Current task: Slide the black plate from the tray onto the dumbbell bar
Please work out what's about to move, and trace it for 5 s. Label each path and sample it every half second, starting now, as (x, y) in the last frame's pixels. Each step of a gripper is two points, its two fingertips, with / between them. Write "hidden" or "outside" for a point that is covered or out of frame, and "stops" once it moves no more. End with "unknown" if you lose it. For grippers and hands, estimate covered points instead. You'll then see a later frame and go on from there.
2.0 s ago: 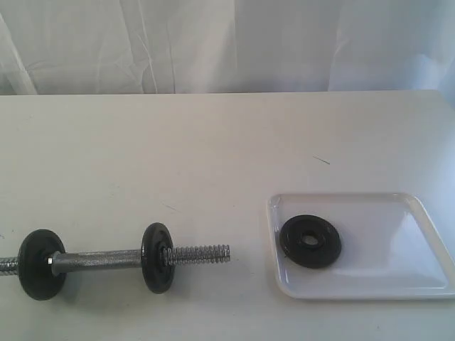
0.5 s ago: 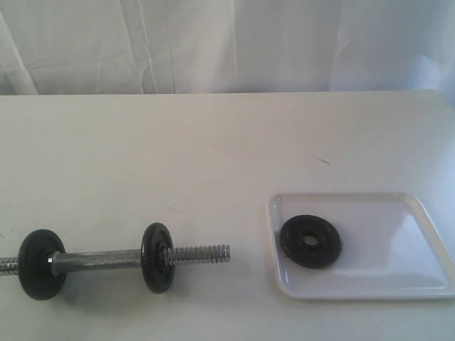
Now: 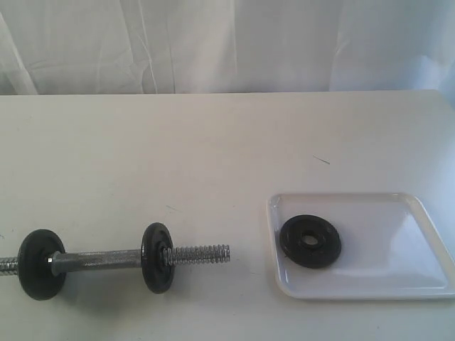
robot's left gripper: outside outside (70, 222)/(71, 224) (109, 223)/(107, 239) (106, 223)/(105, 272) (110, 243)/(109, 289) (112, 245)/(113, 290) (114, 243)/(116, 287) (119, 242)/(121, 286) (118, 255)/(120, 294) (122, 261)/(123, 285)

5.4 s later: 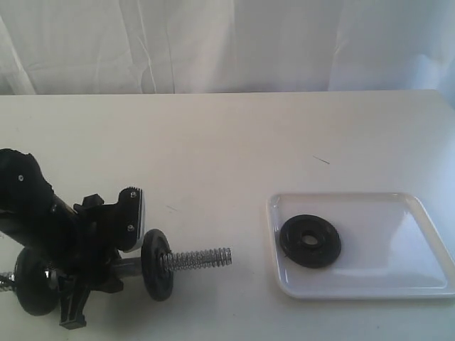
robot's left gripper: (122, 266)/(122, 290) (120, 255)/(120, 280) (120, 256)/(120, 281) (120, 256)/(120, 281) (120, 256)/(120, 281) (120, 256)/(120, 281) (120, 256)/(120, 281) (128, 254)/(131, 278) stops
robot's right gripper: outside outside outside outside outside outside (403, 105)/(403, 105) (322, 129)/(322, 129) (279, 212)/(318, 194) (280, 229)/(336, 200) (279, 235)/(333, 207)

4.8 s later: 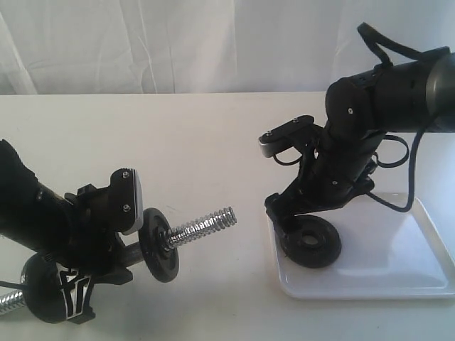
black weight plate: (310, 241) (310, 241) (310, 241) (310, 241) (313, 239) (313, 239) (313, 239) (316, 241) (319, 242) (318, 237) (291, 211)
robot's right gripper: (280, 236)/(335, 208) (279, 242)/(332, 214) (281, 245)/(334, 216) (281, 252)/(335, 225) (288, 264)/(341, 235) (288, 270)/(341, 241) (288, 269)/(341, 244) (289, 267)/(339, 246) (291, 264)/(342, 245) (294, 241)/(349, 222) (285, 194)/(343, 178)

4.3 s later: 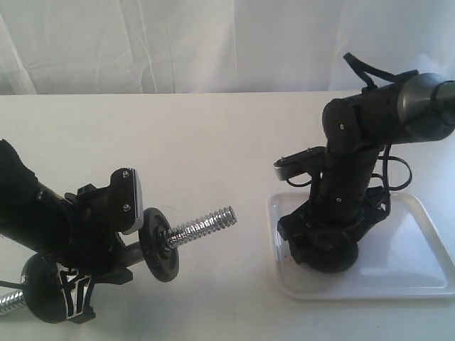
black weight plate: (327, 246) (300, 220) (273, 194) (252, 189) (239, 206) (234, 213) (234, 213) (231, 213) (227, 212) (224, 210) (220, 212)
robot's right gripper: (296, 260)/(350, 241) (292, 207)/(350, 190) (239, 190)/(290, 179) (215, 207)/(258, 210) (206, 207)/(249, 218) (205, 210)/(248, 224) (205, 209)/(248, 223) (199, 209)/(238, 223) (197, 206)/(235, 225) (193, 203)/(230, 222) (186, 208)/(224, 224)

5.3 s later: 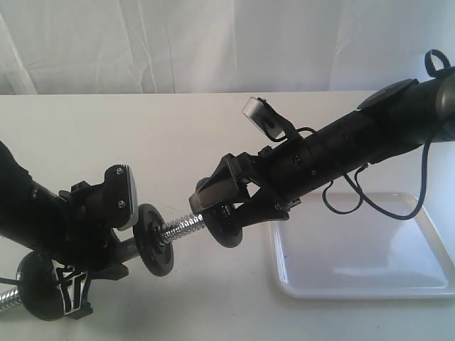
black weight plate: (219, 212) (198, 217) (191, 221) (186, 227) (179, 233) (174, 235) (171, 234) (172, 237) (180, 250) (182, 253) (185, 254)
dumbbell with threaded steel bar: (99, 261) (107, 258) (107, 259) (105, 262) (103, 264) (104, 264) (105, 263) (106, 264) (110, 274) (112, 275) (115, 276)
robot's left gripper: (126, 250)/(130, 274) (132, 244)/(136, 267) (132, 244)/(136, 268) (131, 249)/(133, 274) (130, 251)/(132, 275) (131, 248)/(134, 272) (131, 248)/(135, 272) (131, 248)/(135, 272) (134, 263)/(139, 286) (137, 267)/(143, 289) (138, 267)/(145, 288)
robot's right gripper: (186, 208)/(224, 224) (168, 206)/(206, 226) (166, 210)/(204, 227) (150, 227)/(191, 236) (148, 232)/(193, 241) (164, 243)/(204, 238) (187, 249)/(227, 237) (232, 187)/(284, 176) (280, 144)/(281, 144) stops

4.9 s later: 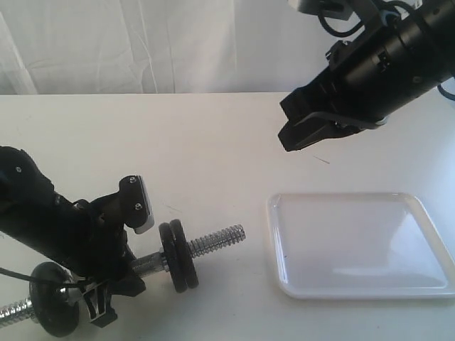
black weight plate: (185, 254) (187, 256) (187, 256) (186, 256) (186, 256) (186, 256) (184, 251) (182, 245) (184, 238) (189, 209) (192, 177)
dumbbell with threaded steel bar: (114, 276) (117, 277) (117, 277) (117, 277) (117, 277) (117, 277) (115, 276) (114, 275) (117, 272) (134, 255) (153, 235)
robot's left gripper: (139, 267)/(145, 288) (140, 271)/(147, 292) (140, 271)/(147, 292) (140, 258)/(155, 297) (125, 265)/(140, 300) (125, 275)/(140, 308) (133, 272)/(143, 290) (129, 270)/(138, 289) (137, 262)/(148, 279) (155, 238)/(169, 251) (165, 226)/(181, 233)

